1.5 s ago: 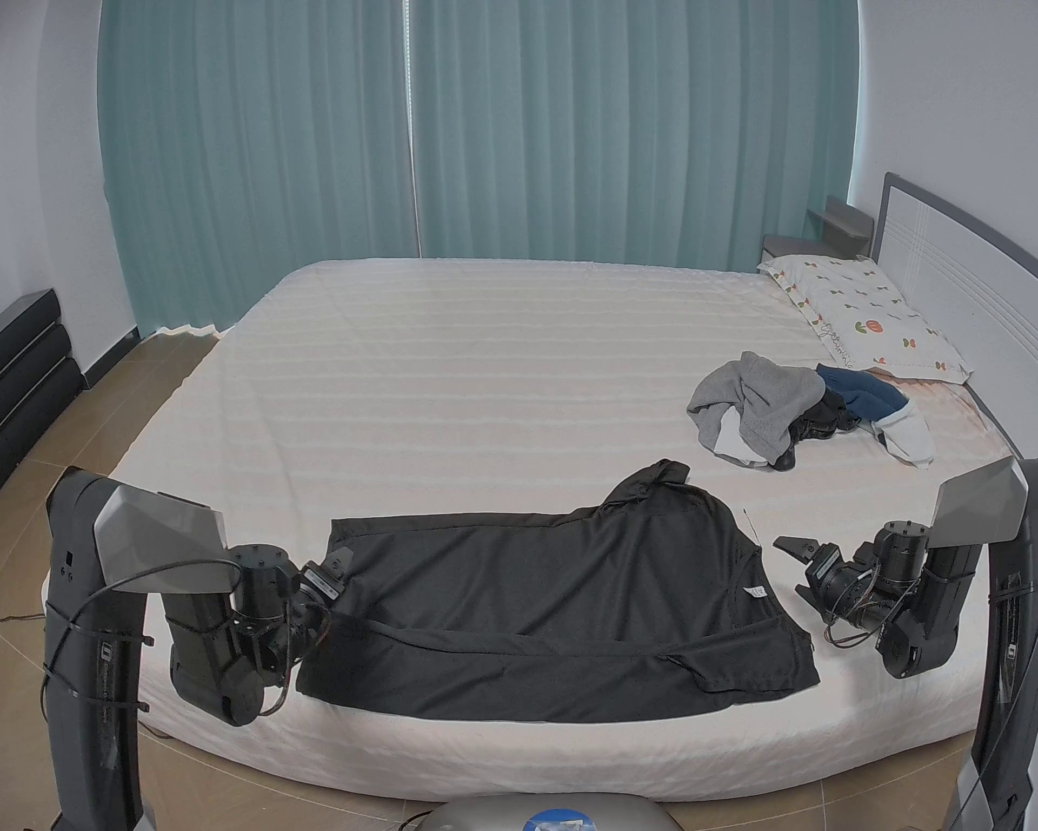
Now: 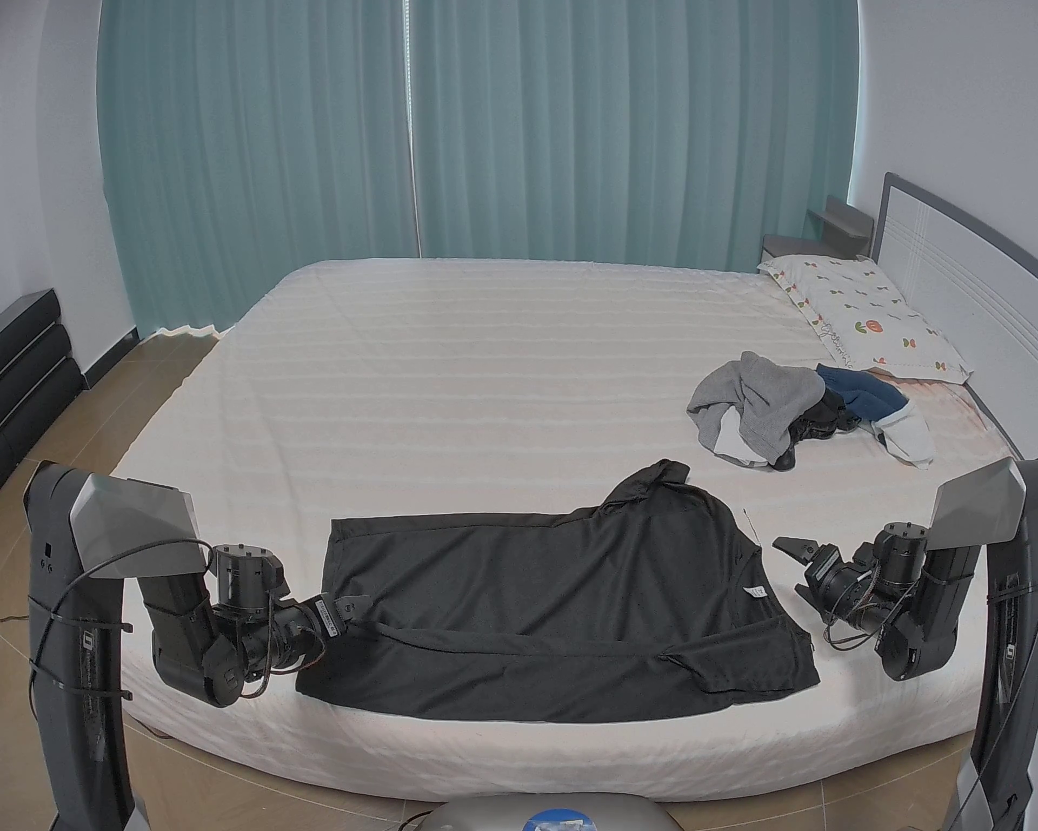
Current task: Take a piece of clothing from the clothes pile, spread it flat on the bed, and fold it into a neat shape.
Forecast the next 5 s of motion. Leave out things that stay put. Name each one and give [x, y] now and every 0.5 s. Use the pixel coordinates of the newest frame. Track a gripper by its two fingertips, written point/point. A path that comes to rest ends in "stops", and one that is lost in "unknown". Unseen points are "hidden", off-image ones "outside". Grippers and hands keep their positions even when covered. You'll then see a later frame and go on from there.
robot's left gripper: [314, 624]/[368, 602] [323, 618]/[377, 596] [323, 621]/[369, 602] [335, 612]/[338, 611] [326, 609]/[329, 608] [318, 610]/[321, 608] stops
robot's right gripper: [780, 536]/[800, 580] [780, 537]/[800, 581] [780, 537]/[800, 581] [771, 548]/[797, 587] [765, 563]/[799, 592] [756, 588]/[794, 611] [752, 601]/[791, 623] [750, 606]/[790, 627] stops

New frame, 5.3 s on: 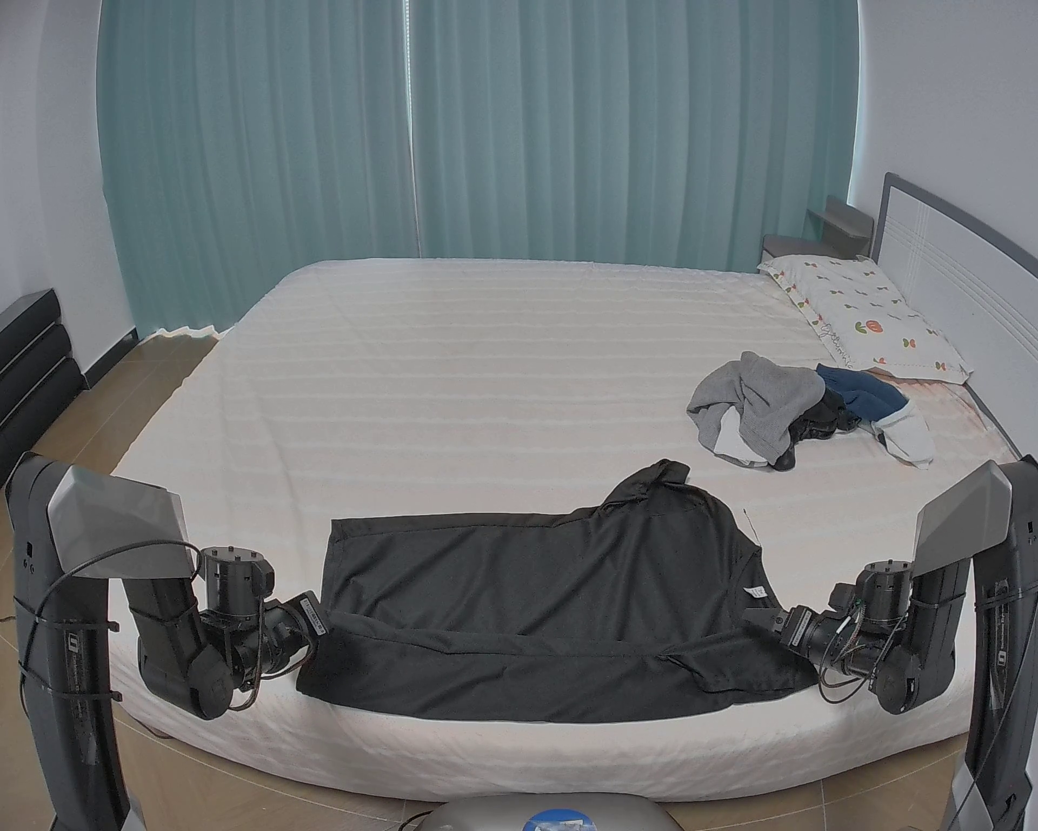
robot's left gripper: [317, 612]/[320, 611] [317, 612]/[320, 611] [316, 612]/[319, 610] [311, 612]/[314, 611] [300, 607]/[303, 606] [290, 601]/[293, 600] [281, 607]/[284, 605] [261, 633]/[265, 631] [255, 654]/[258, 653] [252, 682]/[256, 682] [268, 626]/[271, 625]
robot's right gripper: [748, 607]/[788, 628] [746, 607]/[783, 631] [770, 614]/[772, 615] [782, 604]/[784, 605] [787, 599]/[789, 601] [789, 593]/[791, 595] [797, 595]/[799, 597] [818, 618]/[820, 620] [825, 641]/[828, 642] [829, 644]/[831, 644] [819, 592]/[822, 593]

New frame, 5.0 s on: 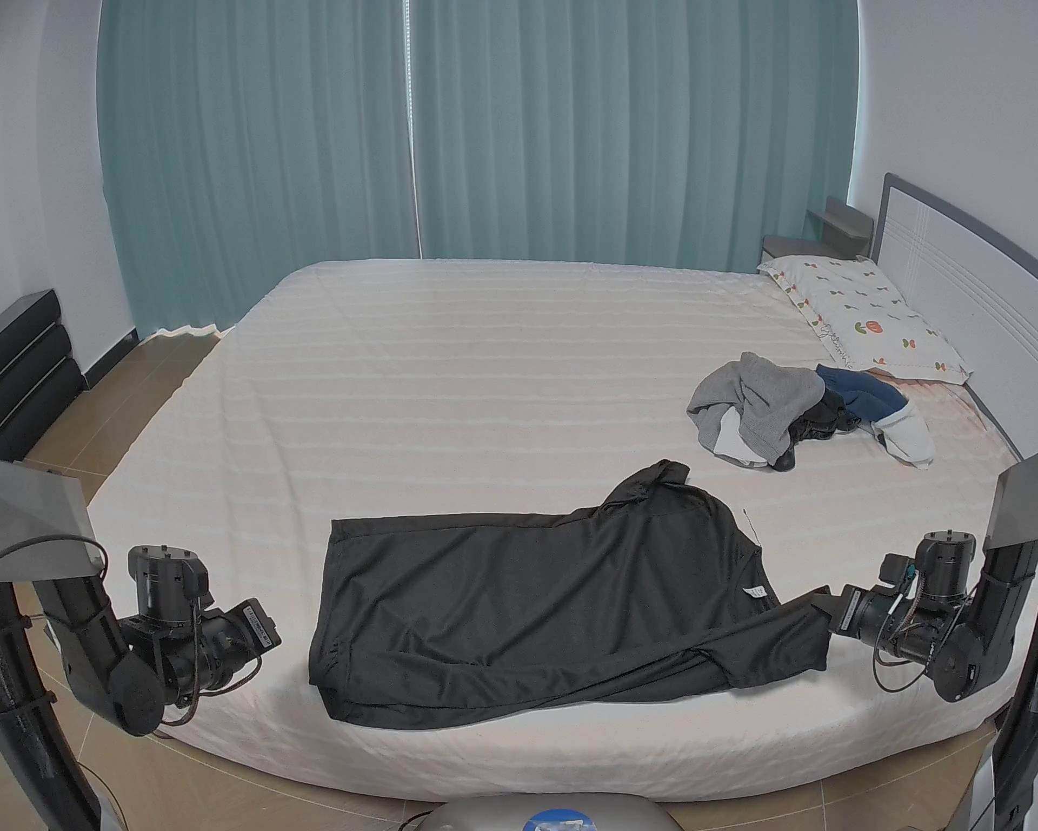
robot's left gripper: [268, 626]/[271, 625] [295, 636]/[305, 631] [311, 685]/[374, 667] [323, 700]/[390, 687] [335, 699]/[402, 685] [349, 682]/[361, 679] [334, 670]/[338, 669] [332, 658]/[343, 654] [323, 653]/[382, 629] [328, 659]/[383, 636] [330, 640]/[333, 639]
robot's right gripper: [819, 592]/[822, 593] [796, 593]/[798, 594] [791, 596]/[793, 598] stops

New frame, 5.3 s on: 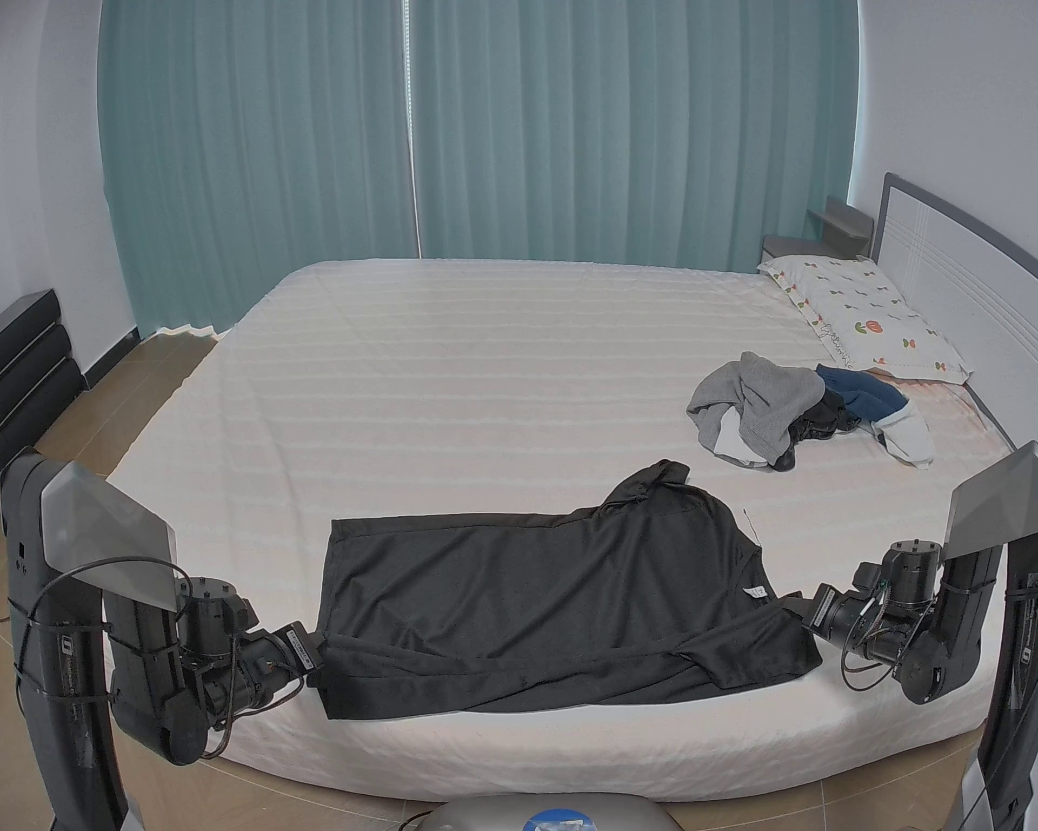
robot's left gripper: [316, 638]/[319, 637] [303, 619]/[306, 617] [326, 606]/[328, 604] [311, 630]/[359, 599] [320, 651]/[370, 628] [320, 637]/[376, 641] [324, 636]/[379, 642] [329, 639]/[384, 645] [350, 646]/[353, 646] [330, 629]/[334, 628] [303, 600]/[306, 600]
robot's right gripper: [790, 596]/[792, 598] [797, 594]/[800, 595] [792, 590]/[794, 592] [789, 595]/[791, 597] [788, 599]/[790, 600] [787, 602]/[789, 604] [786, 602]/[788, 603] [785, 602]/[788, 603] [786, 601]/[788, 603] [791, 592]/[792, 593] [806, 583]/[808, 585]

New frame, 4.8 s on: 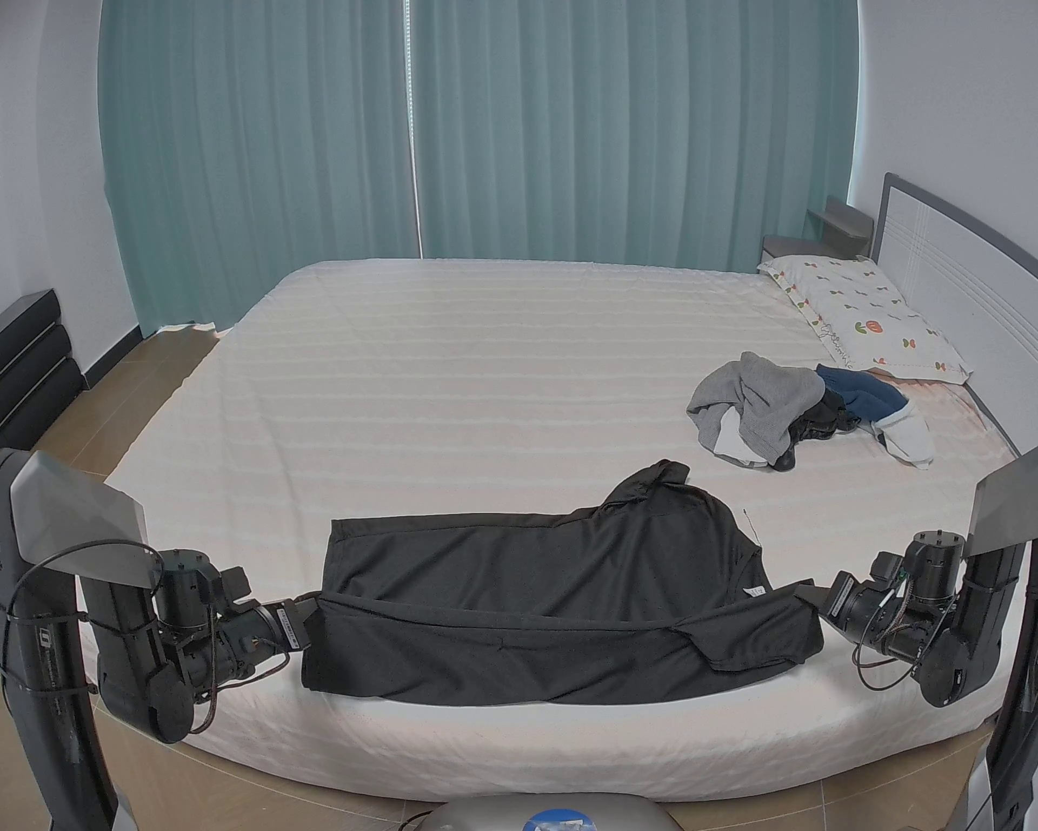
black T-shirt: [568, 599] [566, 601] [566, 605] [564, 602] [563, 601] [563, 601] [563, 601] [563, 610] [563, 632] [563, 646] [563, 646]
robot's left gripper: [308, 604]/[312, 604] [296, 642]/[300, 642] [274, 651]/[278, 650] [285, 612]/[288, 610] [299, 614]/[302, 612] [316, 613]/[319, 611] [291, 629]/[346, 593] [287, 585]/[331, 533] [296, 588]/[343, 543] [314, 570]/[363, 541] [324, 576]/[371, 547]
robot's right gripper: [801, 584]/[803, 585] [812, 594]/[814, 596] [821, 624]/[823, 626] [814, 608]/[816, 609] [786, 582]/[788, 584] [773, 579]/[776, 581] [756, 552]/[793, 583] [767, 525]/[792, 572] [763, 538]/[788, 584] [756, 552]/[782, 596] [753, 560]/[779, 603]

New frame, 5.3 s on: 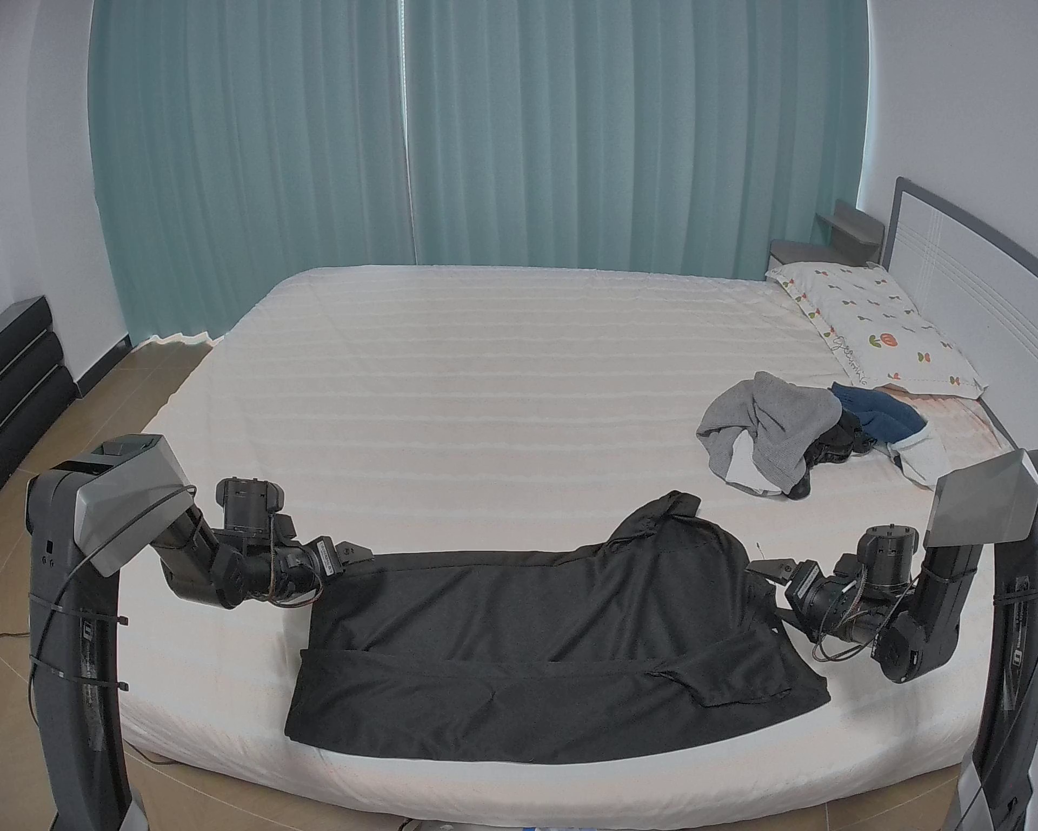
robot's left gripper: [320, 580]/[369, 556] [323, 576]/[363, 557] [330, 546]/[332, 544] [323, 530]/[325, 528] [314, 531]/[317, 528] stops
robot's right gripper: [753, 560]/[779, 604] [752, 560]/[778, 604] [753, 558]/[779, 602] [749, 549]/[776, 592] [727, 516]/[766, 548] [695, 501]/[742, 520] [685, 506]/[727, 520] [716, 515]/[719, 516] [707, 505]/[728, 513] [683, 507]/[731, 523] [715, 513]/[718, 514]

